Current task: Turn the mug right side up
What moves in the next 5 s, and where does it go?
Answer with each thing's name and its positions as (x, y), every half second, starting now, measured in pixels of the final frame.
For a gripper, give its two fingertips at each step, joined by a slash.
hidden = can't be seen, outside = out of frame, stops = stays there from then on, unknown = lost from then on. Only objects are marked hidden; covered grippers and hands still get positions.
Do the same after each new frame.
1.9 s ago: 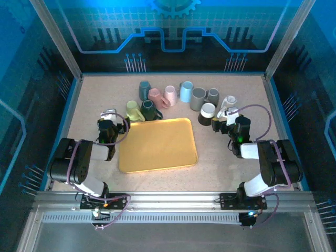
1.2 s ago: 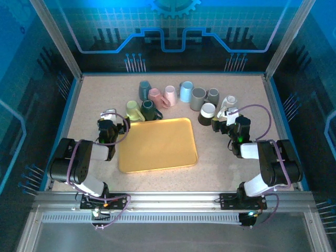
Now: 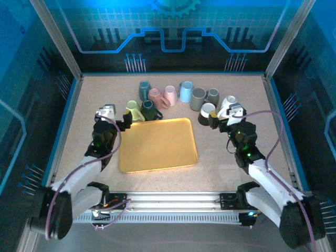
robot's left gripper: (106, 110)/(126, 109) (119, 107)/(140, 108) (114, 132)/(134, 130) (111, 135)/(130, 128) (122, 123)/(139, 113) (143, 109)/(157, 100) (145, 112)/(157, 103) (143, 112)/(154, 103) (143, 114)/(155, 105) (143, 112)/(153, 105) (140, 106)/(151, 97)
robot's right gripper: (212, 112)/(232, 108) (191, 116)/(212, 108) (198, 129)/(217, 124) (184, 140)/(199, 134) (185, 133)/(200, 129) (191, 132)/(208, 129) (193, 130)/(209, 128) (192, 132)/(208, 130) (190, 134)/(207, 132) (190, 134)/(206, 132) (189, 131)/(204, 128)

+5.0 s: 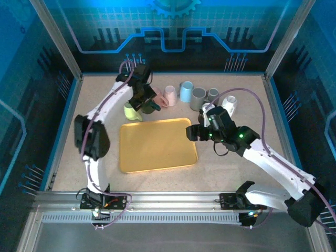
dark green mug: (148, 104) (149, 103) (145, 105) (146, 108) (147, 112) (155, 119) (161, 132) (145, 134) (131, 132) (126, 129) (126, 126)
robot's left gripper: (140, 106)/(151, 97) (140, 108)/(148, 102) (138, 107)/(142, 108) (140, 110)/(144, 113) (140, 112)/(145, 118) (130, 121)/(140, 126) (106, 134)/(124, 128) (80, 138)/(101, 128) (76, 137)/(97, 127) stops
robot's right gripper: (189, 131)/(204, 128) (179, 124)/(188, 124) (168, 118)/(170, 118) (158, 124)/(159, 123) (155, 124)/(155, 124) (166, 129)/(167, 128) (169, 142)/(171, 141) (152, 140)/(155, 138) (137, 138)/(139, 136) (133, 135)/(135, 133) (131, 133)/(135, 130)

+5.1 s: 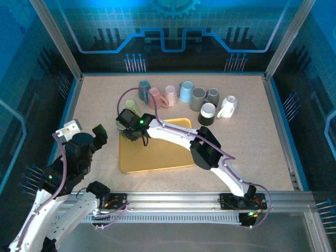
robot's left gripper: (75, 137)/(96, 127) (80, 135)/(101, 126) (102, 130)/(124, 126) (129, 102)/(148, 94) (150, 98)/(164, 87) (149, 99)/(161, 87) (149, 102)/(159, 91) (148, 106)/(158, 96) (149, 106)/(158, 97) (149, 101)/(159, 91) (141, 98)/(151, 90)
robot's right gripper: (131, 134)/(136, 130) (132, 134)/(142, 126) (162, 116)/(171, 111) (178, 114)/(189, 112) (188, 124)/(198, 122) (188, 129)/(198, 126) (188, 128)/(198, 126) (188, 129)/(198, 126) (188, 129)/(198, 126) (191, 123)/(201, 120) (180, 123)/(188, 120)

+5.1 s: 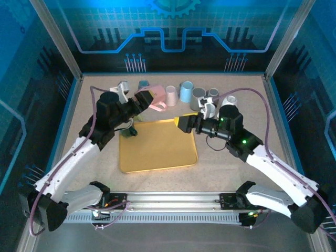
large pink mug: (152, 97) (149, 97) (150, 101) (157, 110) (159, 125) (152, 129) (145, 126) (142, 124) stops
robot's left gripper: (143, 100)/(152, 93) (141, 100)/(146, 98) (143, 103)/(147, 103) (130, 114)/(139, 115) (107, 127)/(125, 125) (101, 131)/(121, 130) (100, 132)/(120, 131) (100, 132)/(120, 131) (102, 132)/(122, 131) (121, 132)/(140, 135) (127, 132)/(145, 136)
robot's right gripper: (175, 120)/(182, 118) (162, 113)/(163, 116) (158, 113)/(158, 114) (166, 121)/(167, 121) (168, 136)/(170, 135) (158, 135)/(160, 134) (151, 133)/(153, 131) (148, 132)/(152, 128) (150, 130)/(157, 124) (182, 113)/(192, 109) (217, 95)/(235, 100)

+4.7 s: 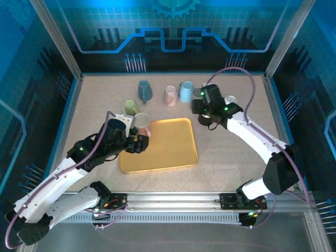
white mug: (227, 107) (227, 107) (227, 107) (230, 112) (222, 105) (194, 104) (179, 107) (172, 109) (169, 112) (167, 115) hidden
robot's left gripper: (127, 133)/(145, 137) (126, 132)/(145, 137) (125, 131)/(144, 135) (124, 130)/(143, 134) (123, 133)/(140, 135) (143, 137)/(151, 134) (158, 130)/(160, 126) (163, 122)/(164, 120) (165, 121)/(165, 121) (156, 126)/(157, 125) (166, 124)/(169, 124)
robot's right gripper: (196, 105)/(212, 105) (223, 95)/(240, 102) (222, 97)/(238, 105) (227, 103)/(238, 109) (229, 95)/(241, 102) (193, 102)/(201, 103) (185, 98)/(185, 98) (177, 108)/(176, 106) (176, 108)/(174, 105) (180, 110)/(189, 107) (204, 116)/(221, 117)

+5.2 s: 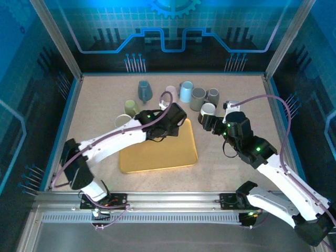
robot's left gripper: (168, 125)/(171, 125) (162, 128)/(165, 128) (159, 129)/(162, 129) (157, 129)/(161, 129) (155, 127)/(162, 126) (158, 112)/(171, 112) (138, 80)/(156, 79) (135, 76)/(153, 74) (139, 85)/(153, 83) (139, 89)/(152, 87) (140, 88)/(149, 86)
robot's right gripper: (206, 117)/(223, 118) (204, 121)/(220, 120) (202, 123)/(218, 123) (202, 124)/(218, 123) (202, 124)/(218, 123) (203, 125)/(219, 123) (195, 123)/(210, 122) (190, 126)/(205, 124) (190, 126)/(205, 124) (191, 125)/(206, 124) (192, 124)/(207, 123)

